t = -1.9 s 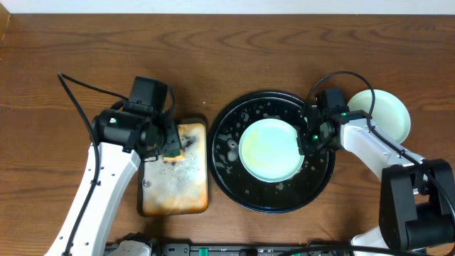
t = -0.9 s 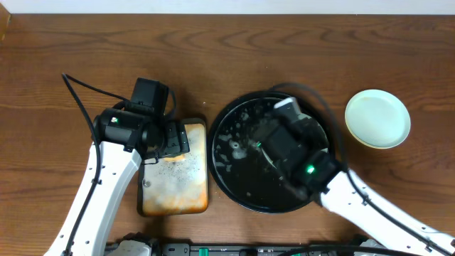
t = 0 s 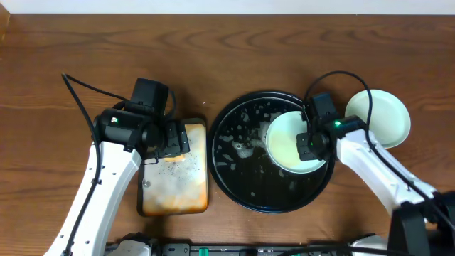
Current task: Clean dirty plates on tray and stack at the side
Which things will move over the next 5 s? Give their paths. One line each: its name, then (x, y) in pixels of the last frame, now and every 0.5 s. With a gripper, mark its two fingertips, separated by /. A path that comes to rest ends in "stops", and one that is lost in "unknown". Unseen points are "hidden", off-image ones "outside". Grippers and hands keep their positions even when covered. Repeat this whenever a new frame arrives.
pale green plate: (297, 142) (298, 142) (299, 142) (299, 144) (299, 147) (299, 147) (289, 153) (287, 151) (286, 149) (288, 143) (291, 136)
robot's left gripper: (150, 150)/(183, 143) (152, 142)/(185, 135) (154, 136)/(186, 129) (154, 136)/(186, 129) (154, 136)/(186, 129) (154, 136)/(186, 129) (154, 136)/(186, 129) (159, 137)/(191, 130) stops
robot's right gripper: (310, 149)/(311, 149) (324, 145)/(331, 147) (332, 148)/(336, 149) (327, 150)/(328, 150) (328, 154)/(331, 155) (331, 156)/(334, 157) (321, 157)/(321, 157) (320, 146)/(322, 146) (315, 144)/(320, 144) (314, 145)/(319, 145) (318, 143)/(318, 143)

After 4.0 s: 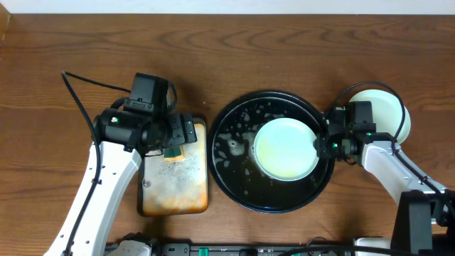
pale green plate: (286, 149) (288, 143) (291, 136) (290, 128) (286, 119) (292, 117) (287, 124) (279, 143) (269, 151) (274, 149) (274, 149)
robot's left gripper: (159, 138)/(193, 130) (159, 138)/(193, 130) (158, 138)/(193, 130) (158, 138)/(193, 130) (158, 138)/(193, 130) (158, 138)/(193, 130) (158, 138)/(193, 130) (158, 138)/(193, 130) (159, 135)/(194, 128) (161, 133)/(196, 125) (167, 151)/(183, 149)
robot's right gripper: (315, 144)/(320, 144) (314, 145)/(319, 145) (318, 143)/(318, 143) (317, 118)/(317, 118) (307, 110)/(307, 110) (312, 110)/(312, 110) (308, 115)/(308, 115) (305, 131)/(305, 131) (302, 143)/(302, 143) (308, 143)/(308, 143) (307, 143)/(307, 143)

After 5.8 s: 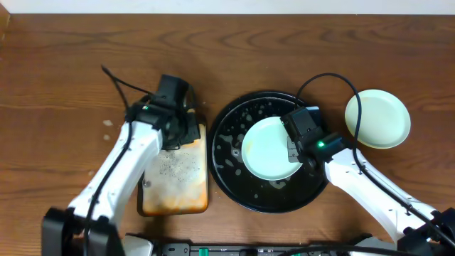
green and yellow sponge: (188, 129) (255, 137) (267, 146) (267, 151) (267, 150) (267, 148) (268, 149) (263, 149) (255, 143) (271, 142) (257, 150)
robot's left gripper: (192, 134)/(194, 134) (261, 143)/(262, 143) (282, 149)/(284, 149) (256, 161)/(258, 161) (268, 155)/(270, 155) (269, 156)/(270, 155) (277, 157)/(279, 157) (261, 156)/(264, 156) (241, 148)/(243, 148) (282, 151)/(283, 151) (260, 160)/(261, 159)
robot's right gripper: (307, 143)/(307, 143) (307, 144)/(307, 144) (307, 144)/(307, 144) (307, 144)/(307, 144) (299, 146)/(299, 146) (300, 149)/(305, 150) (298, 148)/(298, 148) stops

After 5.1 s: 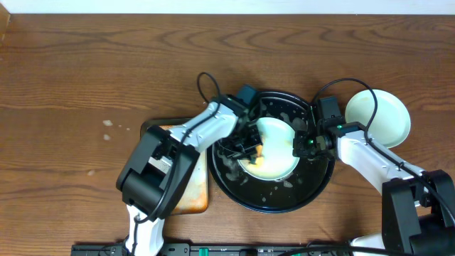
pale green plate: (269, 149) (272, 148) (274, 148) (271, 148) (267, 148) (266, 149) (268, 147) (277, 137) (287, 127) (292, 122) (293, 122)
green and yellow sponge: (254, 151) (218, 141) (194, 149) (190, 172) stops
robot's left gripper: (254, 158)/(255, 158) (230, 136)/(234, 135) (170, 140)/(180, 136) (157, 154)/(170, 148) (152, 157)/(181, 145) stops
robot's right gripper: (299, 149)/(299, 149) (300, 146)/(300, 146) (314, 129)/(314, 129) (312, 139)/(320, 139) (299, 145)/(304, 145) (298, 140)/(305, 140) (296, 143)/(296, 143) (311, 122)/(311, 122) (310, 116)/(310, 116) stops

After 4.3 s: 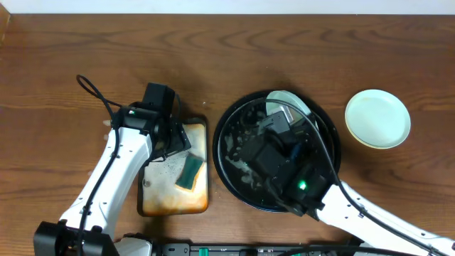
pale green plate: (292, 122) (293, 122) (293, 122) (293, 122) (290, 126) (288, 128) (288, 129) (288, 132) (295, 131) (337, 122) (375, 116)
robot's right gripper: (311, 116)/(311, 116) (309, 115)/(309, 115) (309, 115)/(309, 115) (309, 115)/(309, 115) (304, 120)/(304, 120) (306, 121)/(306, 121) (306, 121)/(306, 121) (308, 122)/(308, 122) (320, 123)/(320, 123) (370, 125)/(370, 125) (413, 131)/(415, 132)

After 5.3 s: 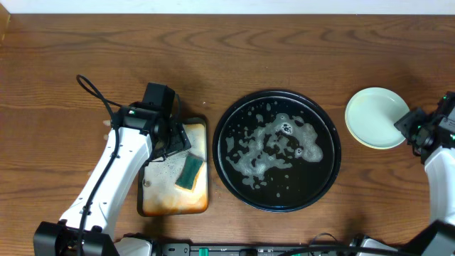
robot's left gripper: (152, 157)/(182, 145) (152, 157)/(182, 145) (152, 157)/(182, 145) (152, 157)/(182, 145) (152, 157)/(182, 145) (152, 157)/(182, 145) (152, 157)/(182, 145) (152, 157)/(182, 145) (152, 157)/(182, 145) (140, 133)/(170, 119) (98, 146)/(127, 129)
robot's right gripper: (406, 118)/(419, 132) (341, 121)/(364, 128) (323, 147)/(356, 145) (335, 147)/(377, 138) (331, 165)/(372, 159) (325, 154)/(364, 147) (320, 151)/(359, 142) stops

